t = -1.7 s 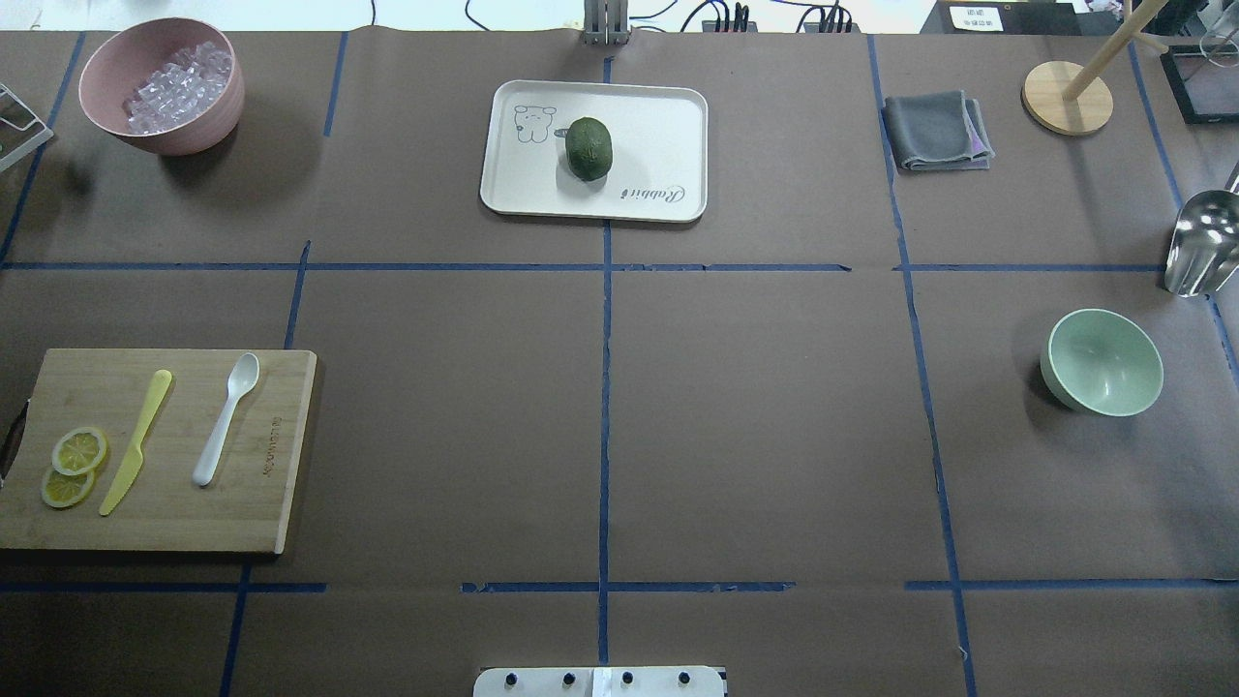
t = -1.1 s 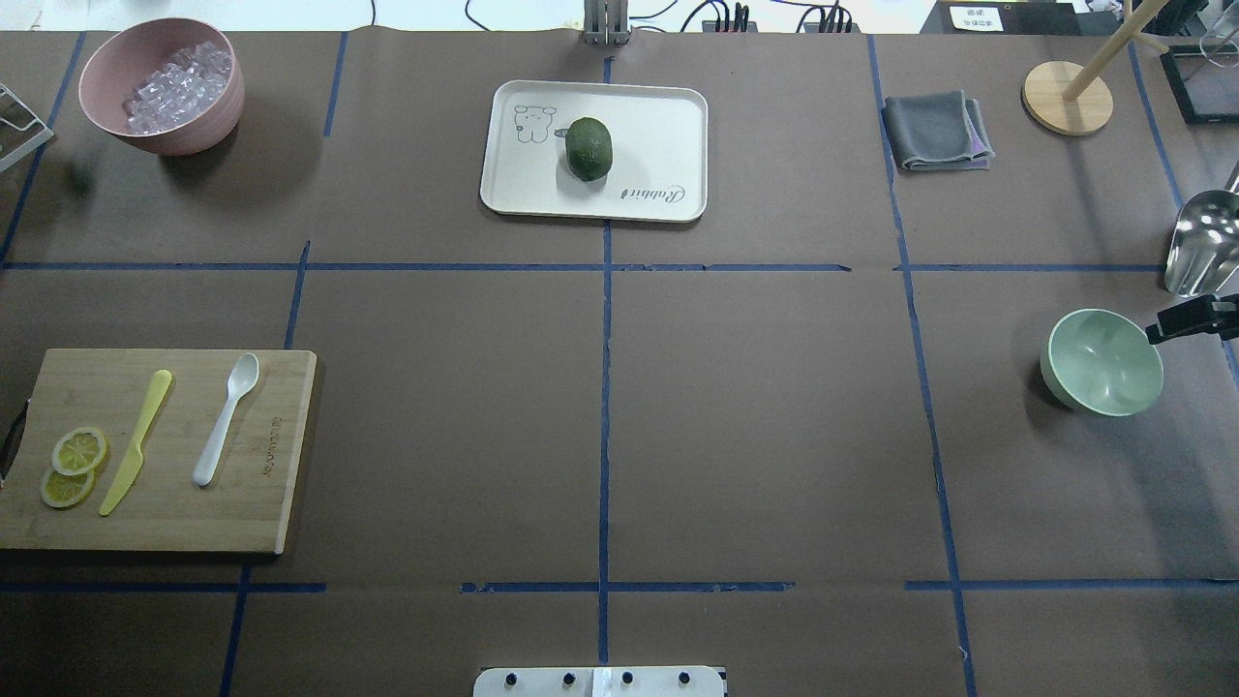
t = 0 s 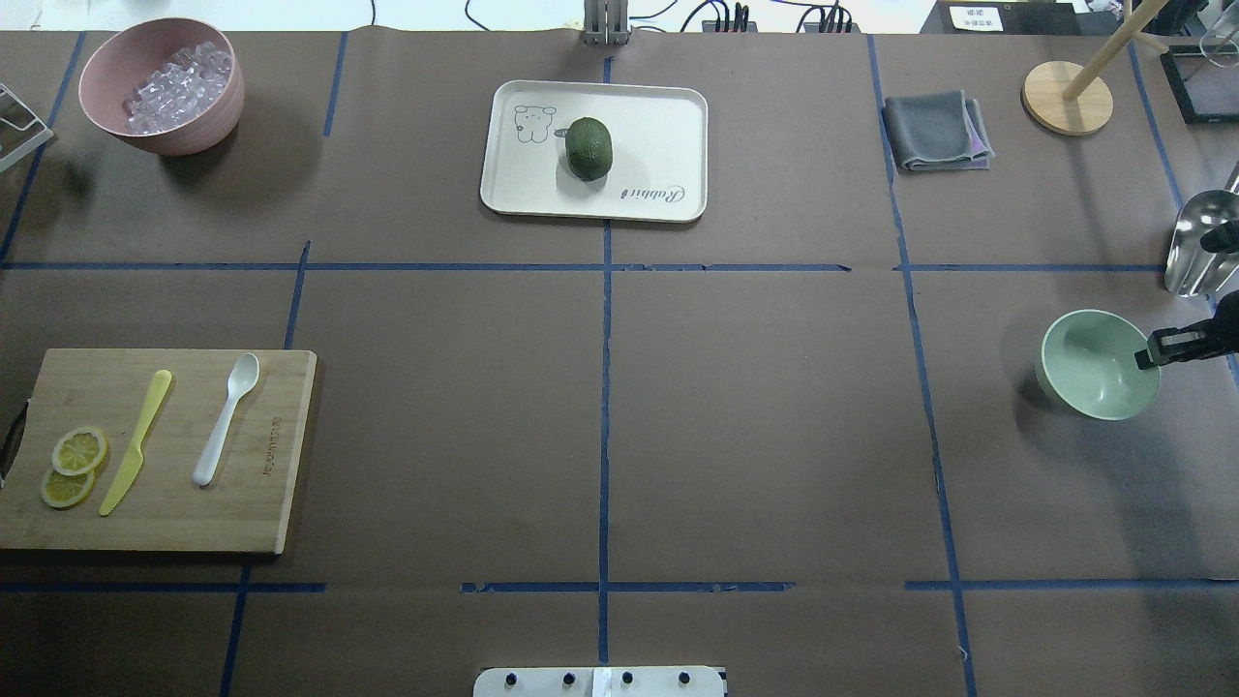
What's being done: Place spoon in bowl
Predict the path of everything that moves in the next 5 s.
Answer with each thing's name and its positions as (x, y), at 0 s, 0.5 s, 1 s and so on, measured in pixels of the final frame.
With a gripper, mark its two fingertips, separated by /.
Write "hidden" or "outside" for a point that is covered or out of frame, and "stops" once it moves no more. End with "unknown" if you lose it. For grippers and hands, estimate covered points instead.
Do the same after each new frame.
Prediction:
light green bowl: (1098, 364) (909, 359) (721, 353) (606, 362) (597, 373) stops
robot's right gripper: (1134, 360)/(1137, 359) (1013, 315)/(1016, 315) (766, 343)/(769, 344) (647, 390)/(650, 391) (643, 398)/(647, 400) (625, 368)/(673, 388) (713, 275)/(789, 298) (983, 210)/(1060, 208) outside outside outside

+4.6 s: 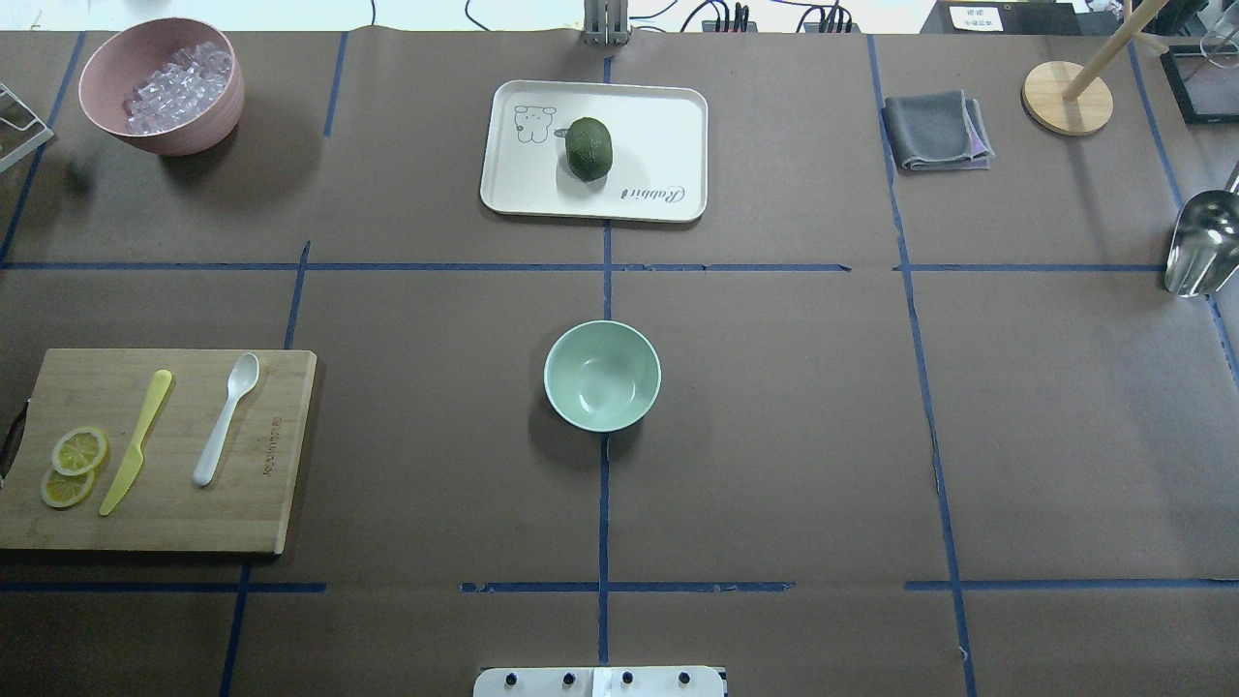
white plastic spoon: (226, 414) (226, 414) (226, 414) (226, 414) (226, 414) (226, 414) (226, 414) (226, 414) (226, 414) (228, 414) (304, 402)
robot's left gripper: outside outside/(23, 316) (138, 365)/(209, 379) (193, 365)/(260, 378) (201, 380)/(259, 392) (209, 393)/(260, 404) (215, 398)/(257, 407) (217, 402)/(250, 409) (219, 405)/(245, 410) (230, 406)/(241, 408) (304, 389)/(314, 392)

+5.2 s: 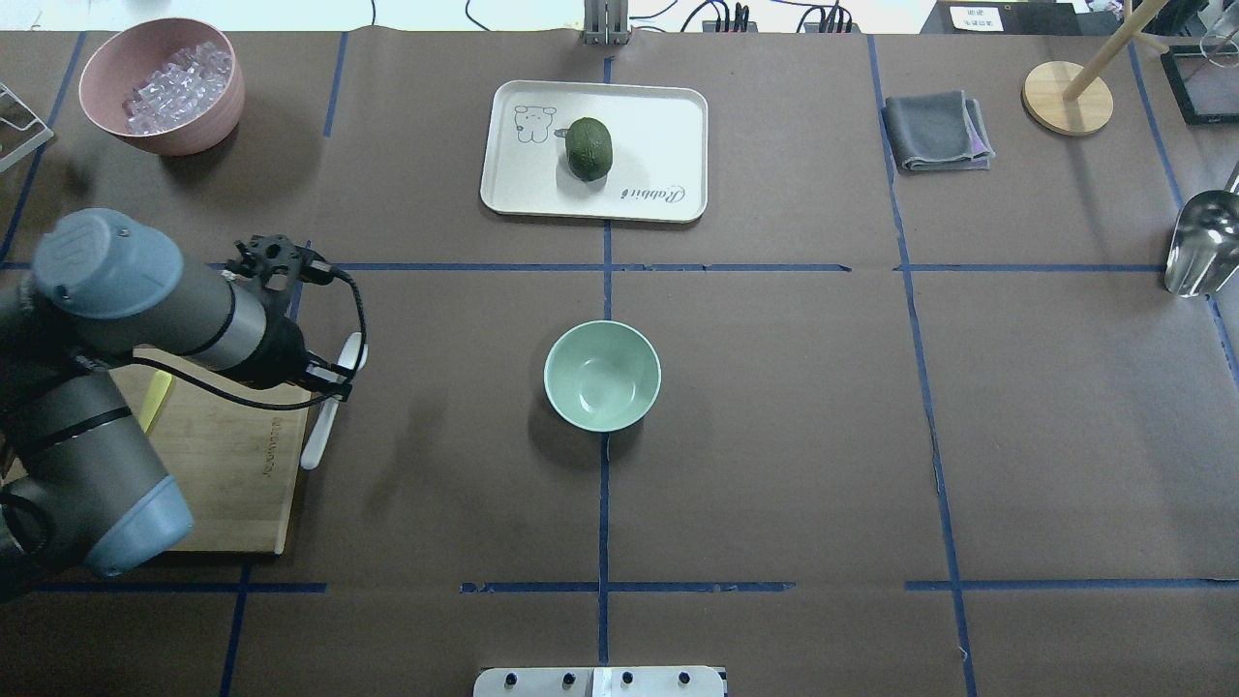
white plastic spoon: (333, 397) (502, 393) (600, 397) stops
robot's left gripper: (361, 388)/(370, 392) (506, 385)/(516, 389) (589, 378)/(609, 384) (567, 366)/(633, 382) (436, 343)/(502, 374) (210, 305)/(281, 338) outside outside outside stops

